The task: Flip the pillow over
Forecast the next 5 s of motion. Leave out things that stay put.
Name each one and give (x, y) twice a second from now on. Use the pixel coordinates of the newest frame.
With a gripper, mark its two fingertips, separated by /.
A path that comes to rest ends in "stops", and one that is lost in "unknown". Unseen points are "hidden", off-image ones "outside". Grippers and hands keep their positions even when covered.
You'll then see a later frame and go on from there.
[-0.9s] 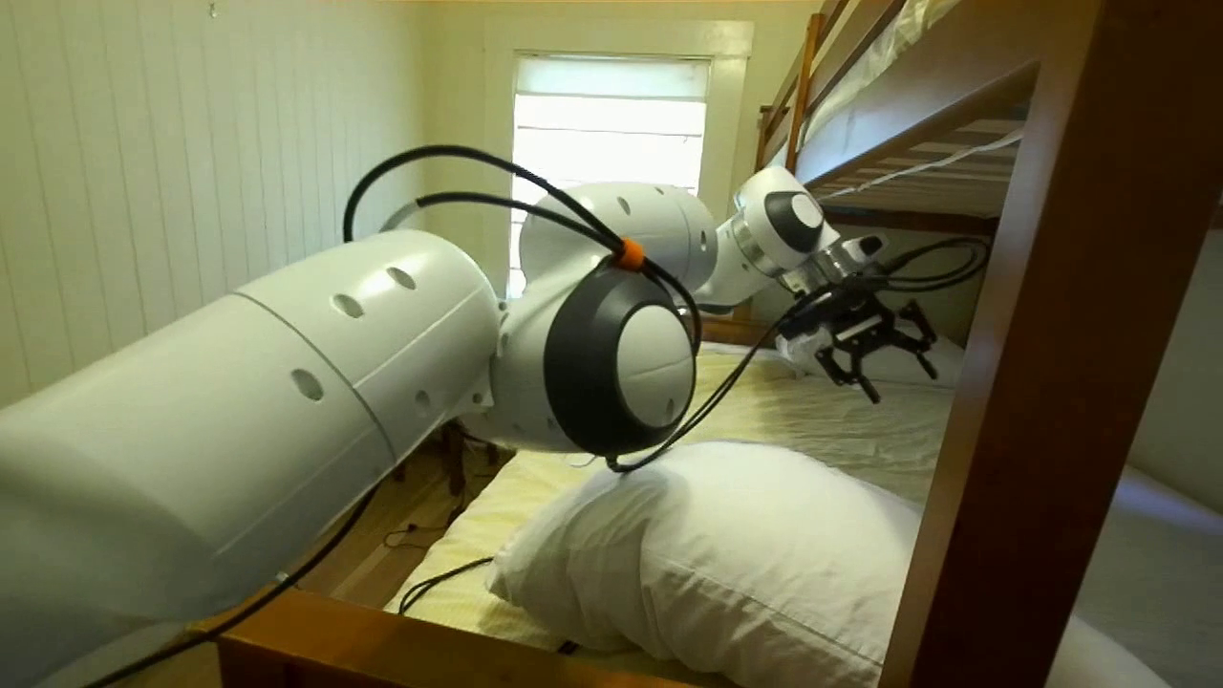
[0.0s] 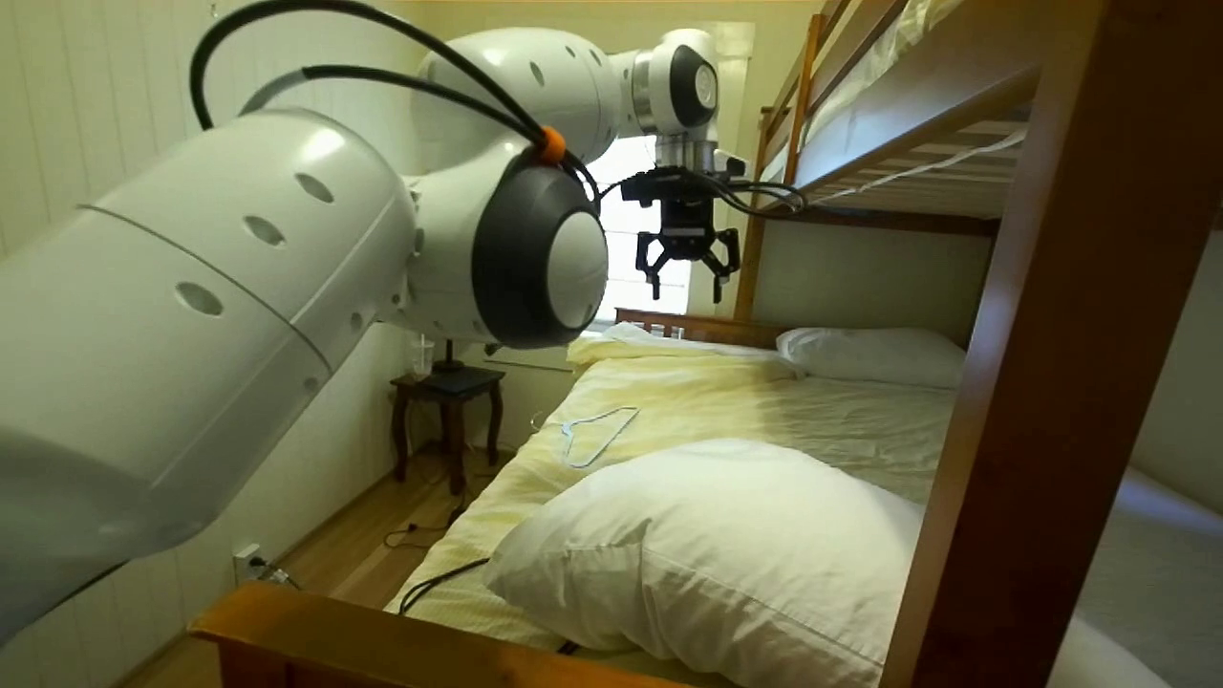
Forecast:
large white pillow: (764, 577) (764, 577) (764, 577) (764, 577) (764, 578) (764, 580) (764, 581) (764, 581) (762, 579) (743, 568) (714, 551)
gripper: (716, 302)/(660, 301) (712, 308)/(657, 307) (633, 376)/(582, 373) (618, 421)/(566, 423) (621, 434)/(567, 440) (634, 450)/(581, 459) (633, 514)/(593, 527) (614, 523)/(603, 527) (600, 514)/(600, 514) (567, 443)/(567, 443) (525, 409)/(525, 409)

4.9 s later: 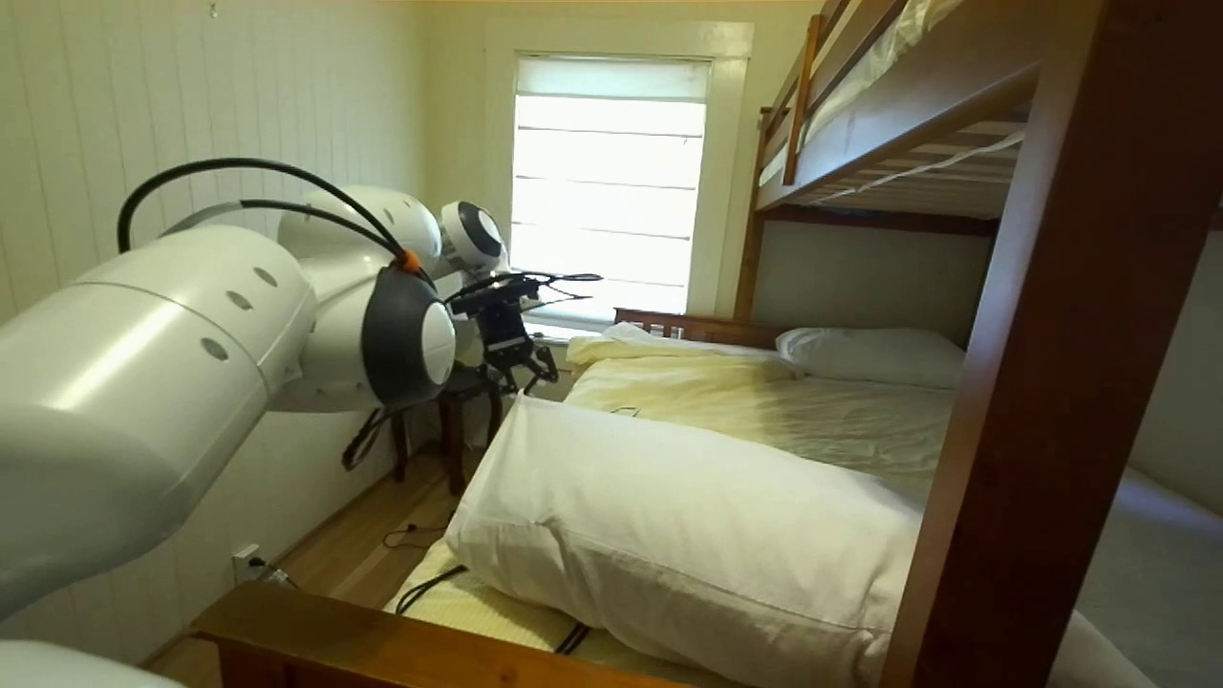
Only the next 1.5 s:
large white pillow: (717, 552) (698, 543) (688, 547) (686, 552)
gripper: (529, 410)/(529, 410) (510, 403)/(510, 403) (493, 396)/(492, 396) (505, 324)/(479, 331)

